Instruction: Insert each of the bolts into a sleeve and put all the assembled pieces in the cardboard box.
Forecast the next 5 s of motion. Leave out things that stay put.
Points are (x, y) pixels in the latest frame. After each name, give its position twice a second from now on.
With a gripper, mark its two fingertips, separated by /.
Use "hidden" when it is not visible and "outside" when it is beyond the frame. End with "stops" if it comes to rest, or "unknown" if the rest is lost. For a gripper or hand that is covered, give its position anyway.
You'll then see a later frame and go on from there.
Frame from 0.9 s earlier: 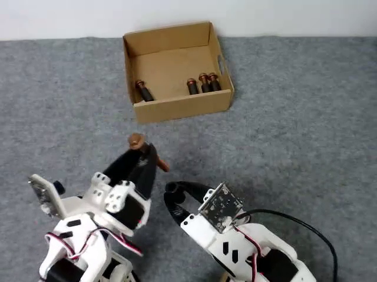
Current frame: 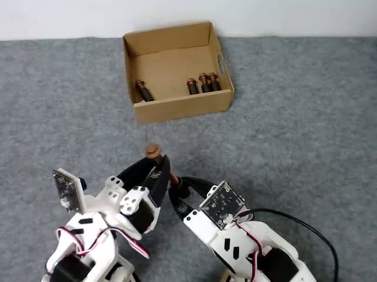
copper bolt: (164, 166) (171, 178) (178, 190) (190, 183) (232, 165) (227, 141) (213, 86) (197, 60) (183, 74) (153, 81) (149, 83)
black sleeve: (180, 189) (180, 191) (180, 193) (190, 185) (231, 166) (227, 143) (212, 88) (197, 61) (183, 77) (156, 92) (155, 93)
left gripper: (154, 157)/(166, 156) (158, 165)/(175, 173) (162, 172)/(184, 190) (128, 153)/(135, 157) (119, 163)/(123, 163) (121, 175)/(124, 175) (123, 191)/(126, 192) stops
right gripper: (171, 190)/(184, 179) (172, 190)/(184, 179) (172, 190)/(185, 179) (181, 182)/(196, 173) (220, 160)/(237, 160) (216, 138)/(233, 139) (202, 85)/(219, 86) (187, 57)/(203, 58) (181, 70)/(196, 68) (182, 71)/(202, 68) (187, 81)/(207, 77)

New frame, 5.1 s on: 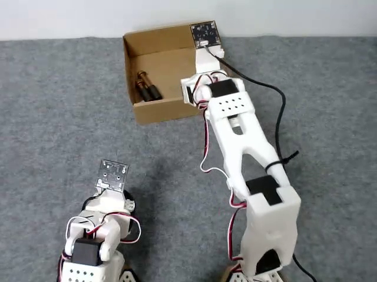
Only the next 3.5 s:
right gripper: (188, 83)/(207, 79) (204, 94)/(220, 90) (260, 106)/(274, 106) (287, 143)/(298, 144) (285, 157)/(293, 159) (277, 165)/(284, 167) (264, 186)/(270, 187) (257, 201)/(262, 201)

